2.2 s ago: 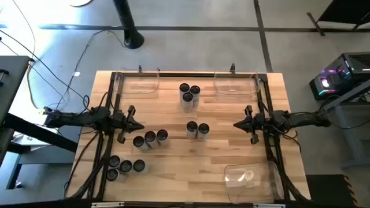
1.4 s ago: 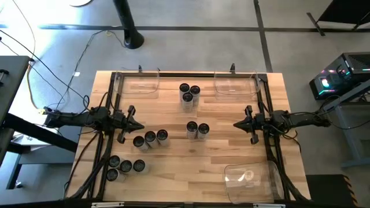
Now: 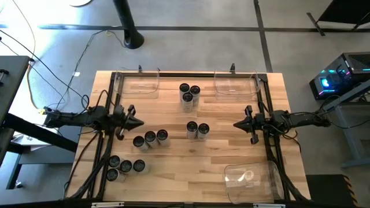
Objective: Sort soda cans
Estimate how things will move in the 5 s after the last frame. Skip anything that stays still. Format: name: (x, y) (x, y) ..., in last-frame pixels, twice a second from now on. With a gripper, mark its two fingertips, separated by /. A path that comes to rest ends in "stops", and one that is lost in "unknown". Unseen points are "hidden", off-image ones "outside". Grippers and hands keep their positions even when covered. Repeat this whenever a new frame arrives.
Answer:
robot's left gripper: (144, 122)/(144, 122) (141, 110)/(141, 112) (157, 101)/(159, 110) (181, 97)/(184, 107) (188, 93)/(191, 105) (177, 100)/(183, 110) (178, 100)/(185, 109) (182, 99)/(189, 107) (183, 97)/(191, 104) (185, 98)/(192, 104) (184, 101)/(190, 107)

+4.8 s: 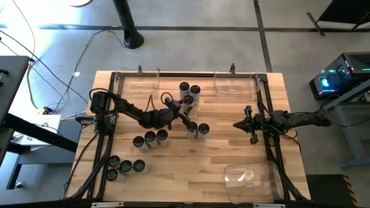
silver can with black top: (187, 105) (180, 103) (170, 103) (168, 105) (169, 106) (169, 106) (169, 106) (169, 106) (169, 106) (170, 103) (164, 85)
robot's left gripper: (186, 101)/(192, 107) (176, 99)/(183, 104) (166, 100)/(173, 105) (165, 101)/(173, 107) (165, 99)/(173, 107) (167, 98)/(173, 108) (167, 96)/(173, 106) (166, 96)/(173, 105) (166, 96)/(173, 105) (167, 97)/(172, 103) (162, 74)/(168, 81)

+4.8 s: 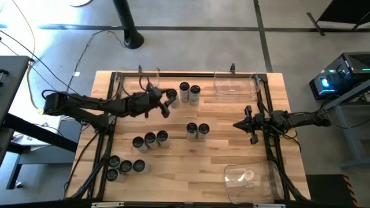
silver can with black top: (173, 99) (150, 64) (150, 70) (151, 74) (152, 77) stops
robot's left gripper: (170, 88)/(175, 96) (145, 56)/(153, 61) (145, 62)/(153, 65) (147, 68)/(154, 71) (147, 69)/(156, 72) (145, 65)/(154, 69) (152, 71)/(159, 80) (177, 116)/(177, 128) (176, 118)/(177, 133) (165, 127)/(166, 141) (165, 127)/(166, 141)

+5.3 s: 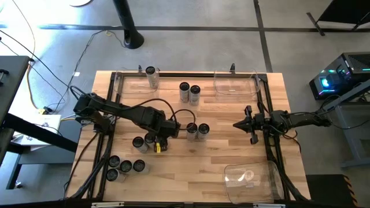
robot's left gripper: (163, 127)/(164, 141) (165, 128)/(165, 141) (165, 131)/(165, 142) (163, 124)/(163, 134) (158, 86)/(160, 96) (144, 73)/(147, 83) (147, 78)/(149, 86) (150, 78)/(153, 86) stops

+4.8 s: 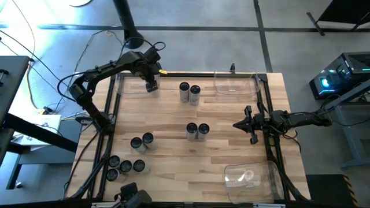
robot's left gripper: (151, 76)/(154, 85) (151, 76)/(155, 85) (151, 76)/(155, 85) (151, 65)/(157, 75) (171, 84)/(177, 96) (178, 95)/(184, 106) (180, 96)/(186, 106) (180, 96)/(186, 107) (182, 101)/(187, 113) stops
robot's right gripper: (233, 126)/(233, 126) (233, 126)/(233, 126) (233, 126)/(233, 126) (233, 126)/(233, 126) (233, 126)/(233, 126) (233, 125)/(233, 125) (245, 115)/(245, 115) (227, 117)/(227, 112) (213, 130)/(212, 118) (203, 137)/(201, 125) (208, 130)/(207, 120)

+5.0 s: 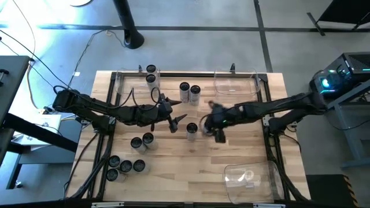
silver can with black top: (209, 128) (230, 76) (222, 77) (219, 76) (220, 76) (220, 76) hidden hidden hidden hidden (220, 76)
robot's right gripper: (208, 130)/(207, 120) (229, 76)/(233, 68) (219, 74)/(223, 67) (217, 74)/(221, 68) (217, 73)/(223, 65) (217, 78)/(220, 67) (195, 90)/(197, 79) (193, 94)/(194, 84) (193, 94)/(195, 84) (193, 97)/(195, 87) (193, 95)/(195, 88)

